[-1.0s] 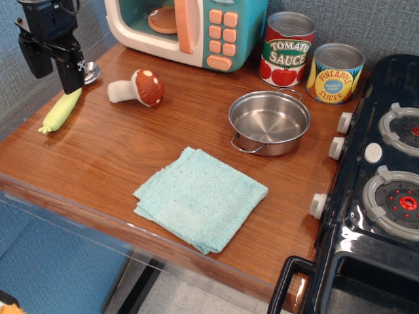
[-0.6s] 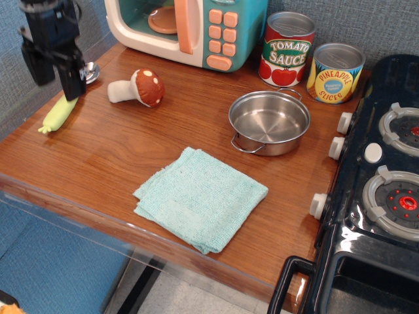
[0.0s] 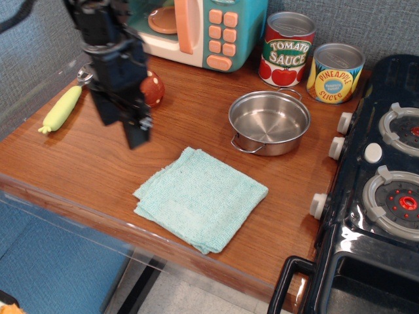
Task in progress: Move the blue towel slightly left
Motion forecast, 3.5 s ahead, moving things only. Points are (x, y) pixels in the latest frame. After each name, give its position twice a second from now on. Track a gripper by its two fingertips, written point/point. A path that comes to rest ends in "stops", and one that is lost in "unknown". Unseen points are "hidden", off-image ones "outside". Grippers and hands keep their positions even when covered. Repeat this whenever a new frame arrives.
light blue towel: (200, 199) (200, 199) (181, 189) (132, 163) (94, 144) stops
black robot gripper: (111, 124)/(138, 147) (185, 158)/(215, 191) (173, 164)/(200, 198) (122, 142)/(147, 171) (83, 126)/(107, 152) (80, 89)/(109, 113) (63, 83)/(94, 105) (63, 83)/(94, 105)

